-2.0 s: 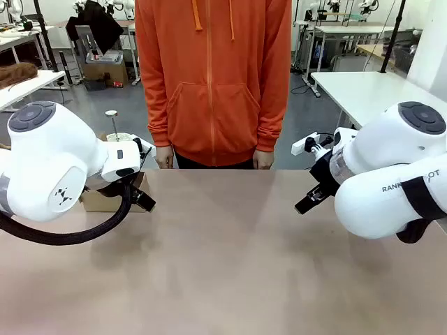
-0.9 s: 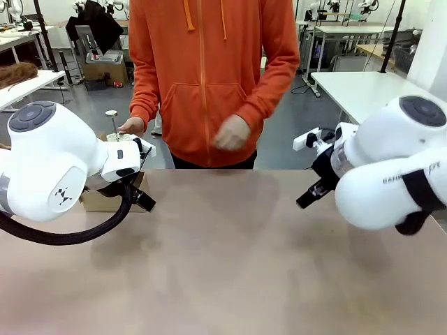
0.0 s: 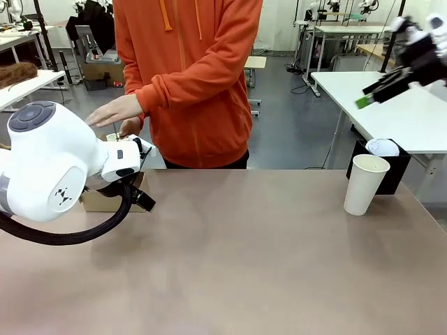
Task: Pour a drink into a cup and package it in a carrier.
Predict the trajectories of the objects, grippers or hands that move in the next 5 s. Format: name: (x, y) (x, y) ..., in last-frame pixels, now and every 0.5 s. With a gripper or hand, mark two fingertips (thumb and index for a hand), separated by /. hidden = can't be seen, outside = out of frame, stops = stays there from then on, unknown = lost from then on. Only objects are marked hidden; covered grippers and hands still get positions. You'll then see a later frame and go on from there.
glass French press: (124, 158) (124, 158) (124, 158) (124, 158) (125, 159) (146, 138) (154, 130) (157, 127) (159, 123) (163, 123) (177, 119)
hand on the left: (121, 135)/(126, 142) (121, 135)/(127, 142) (122, 135)/(127, 142) (122, 136)/(127, 142) (124, 136)/(129, 143) (145, 117)/(148, 126) (151, 108)/(153, 118) (152, 103)/(153, 113) (154, 99)/(154, 109) (157, 98)/(156, 108) (170, 92)/(168, 103)
hand on the right: (98, 124)/(86, 123) (104, 129)/(90, 127) (108, 134)/(95, 130) (111, 136)/(99, 131) (112, 136)/(100, 131) (134, 113)/(123, 108) (144, 103)/(133, 99) (149, 99)/(138, 95) (154, 94)/(143, 90) (160, 95)/(149, 92) (177, 89)/(166, 85)
robot's right gripper: (366, 95)/(359, 105) (418, 111)/(422, 121) (422, 139)/(429, 150) (421, 141)/(427, 152) (402, 159)/(405, 172) (392, 172)/(395, 187) (378, 175)/(380, 190) (368, 176)/(370, 191) (359, 177)/(361, 192) (353, 177)/(355, 192) (348, 177)/(350, 190)

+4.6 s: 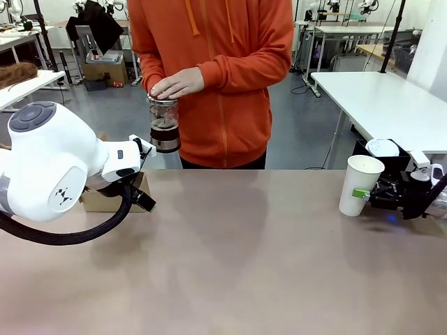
glass French press: (164, 124) (180, 117) (196, 111) (206, 107) (209, 107) (222, 112) (240, 118) (248, 123) (253, 123) (255, 122) (256, 121)
white paper cup: (359, 186) (358, 179) (358, 173) (337, 163) (295, 156) (276, 158) stops
hand on the left: (158, 98)/(157, 108) (173, 90)/(171, 102) (187, 83)/(185, 95) (196, 78)/(193, 91) (200, 77)/(196, 91) (214, 82)/(210, 95) (238, 90)/(229, 99) (258, 96)/(249, 105) (267, 99)/(259, 106) (271, 99)/(264, 106) (272, 98)/(267, 105)
hand on the right: (161, 95)/(150, 92) (181, 87)/(171, 83) (200, 79)/(191, 74) (213, 74)/(204, 68) (216, 74)/(208, 69) (227, 77)/(225, 76) (241, 81)/(254, 87) (256, 95)/(278, 104) (263, 98)/(286, 113) (266, 100)/(288, 115) (268, 101)/(289, 117)
robot's right gripper: (352, 177)/(353, 191) (348, 178)/(349, 190) (350, 177)/(351, 188) (330, 152)/(327, 159) (281, 149)/(273, 154) (270, 153)/(261, 160) stops

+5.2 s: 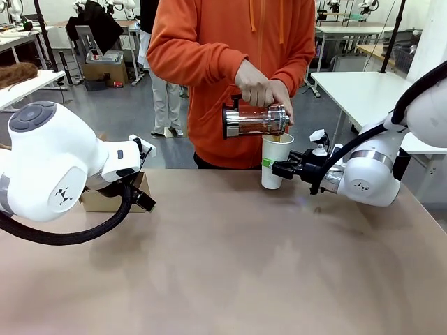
glass French press: (256, 121) (247, 130) (219, 132) (187, 140) (155, 149) (123, 158) stops
white plastic lid: hidden hidden hidden hidden hidden hidden hidden hidden (383, 112) (298, 127) (278, 136)
hand on the left: (273, 97)/(268, 105) (251, 102)/(244, 113) (207, 105)/(205, 117) (190, 120)/(186, 131) (172, 134)/(166, 144) (154, 149)/(147, 157) (180, 158)/(175, 165) (204, 166)/(200, 171) (216, 159)/(215, 165) (245, 163)/(253, 180) (259, 168)/(264, 187)
hand on the right: (269, 102)/(290, 117) (250, 98)/(275, 107) (221, 98)/(214, 96) (233, 114)/(229, 115) (244, 130)/(245, 134) (256, 145)/(261, 154) (320, 144)/(329, 152) (371, 142)/(386, 150) (374, 123)/(392, 128) (289, 117)/(305, 126) (266, 127)/(285, 139)

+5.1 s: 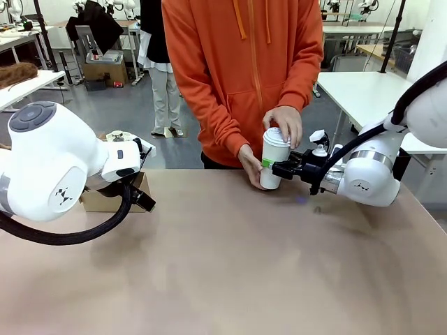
glass French press: (123, 158) (123, 158) (123, 158) (123, 158) (123, 158) (123, 158) (123, 158) (144, 154) (248, 129) (332, 112) hidden
white paper cup: (275, 161) (275, 161) (275, 161) (275, 161) (275, 160) (275, 159) (276, 158) (291, 114) (300, 90) stops
white plastic lid: (278, 137) (277, 137) (278, 138) (277, 137) (278, 136) (278, 135) (279, 134) (294, 82) (305, 52) stops
hand on the left: (261, 168)/(265, 188) (265, 174)/(264, 188) (265, 175)/(264, 188) (265, 176)/(264, 188) (218, 161)/(220, 172) (171, 146)/(175, 155) (124, 131)/(131, 138) (149, 128)/(151, 135) (238, 108)/(235, 120) (318, 95)/(316, 105) outside
hand on the right: (266, 128)/(286, 141) (256, 140)/(275, 143) (261, 143)/(265, 144) (258, 135)/(269, 142) (262, 136)/(271, 143) (266, 137)/(272, 144) (270, 138)/(274, 145) (272, 137)/(275, 144) (275, 128)/(279, 133) outside outside
robot's right gripper: (271, 154)/(262, 161) (271, 154)/(262, 161) (271, 154)/(262, 160) (271, 154)/(262, 161) (271, 154)/(262, 161) (271, 154)/(262, 161) (272, 151)/(263, 158) (284, 108)/(275, 114) (293, 84)/(283, 89) stops

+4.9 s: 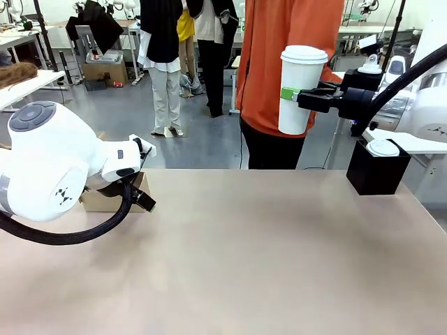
cardboard cup carrier: (113, 186) (113, 186) (113, 186) (113, 186) (113, 186) (113, 186) (113, 186) (113, 186) (124, 182) (144, 176) (187, 201)
white lidded cup: hidden (90, 177) (90, 177) (90, 177) (90, 177) (90, 177) (90, 177) (90, 176) (100, 172) (118, 165) (159, 190)
hand on the left: outside outside outside outside outside outside (279, 103)/(277, 107) (267, 101)/(264, 105) (239, 101)/(236, 105) (207, 103)/(203, 107) (208, 104)/(206, 109)
hand on the right: outside (362, 63)/(367, 67) outside outside outside outside outside outside outside (270, 101)/(272, 105) (269, 110)/(270, 115)
robot's left gripper: (152, 209)/(129, 193) (151, 202)/(127, 187) (130, 161)/(103, 151) (122, 143)/(92, 137) (117, 145)/(97, 142) (112, 143)/(102, 142) (106, 144)/(105, 143) (106, 144)/(105, 144) (104, 135)/(103, 135) (135, 123)/(134, 123) (181, 147)/(180, 147)

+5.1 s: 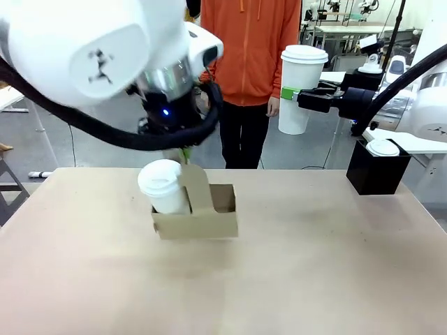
white paper cup: (299, 92) (299, 92) (299, 92) (299, 92) (297, 98) (287, 127) (281, 149) (278, 157) (268, 172) (258, 186) (252, 195)
white plastic lid: (305, 54) (305, 54) (305, 54) (305, 54) (301, 61) (288, 94) (283, 118) (281, 126) (273, 141) (263, 156) (256, 166)
cardboard cup carrier: (196, 207) (219, 228) (223, 237) stops
white lidded cup: (168, 195) (193, 218) (200, 226) stops
hand on the left: (209, 105)/(206, 110) outside outside outside outside outside (191, 166)/(186, 172) (193, 167)/(189, 172) (205, 166)/(201, 172) stops
hand on the right: (268, 112)/(270, 117) outside outside (271, 133)/(272, 138) (288, 151)/(286, 157) (290, 155)/(287, 161) outside outside (296, 156)/(298, 165) stops
robot's left gripper: (189, 154)/(189, 154) (217, 180)/(217, 180) (227, 194)/(226, 194) (230, 193)/(229, 193) (236, 188)/(222, 187) (227, 156)/(193, 151) (148, 151)/(126, 141) (130, 158)/(112, 147) (129, 175)/(114, 160) (123, 188)/(119, 167) (121, 190)/(118, 168)
robot's right gripper: (292, 86)/(282, 91) (292, 86)/(282, 91) (292, 85)/(282, 91) (292, 85)/(282, 91) (291, 88)/(282, 94) (276, 126)/(273, 131) (267, 145)/(274, 155) (263, 150)/(271, 162) (256, 159)/(268, 174) (238, 180)/(254, 197) (233, 192)/(248, 208)

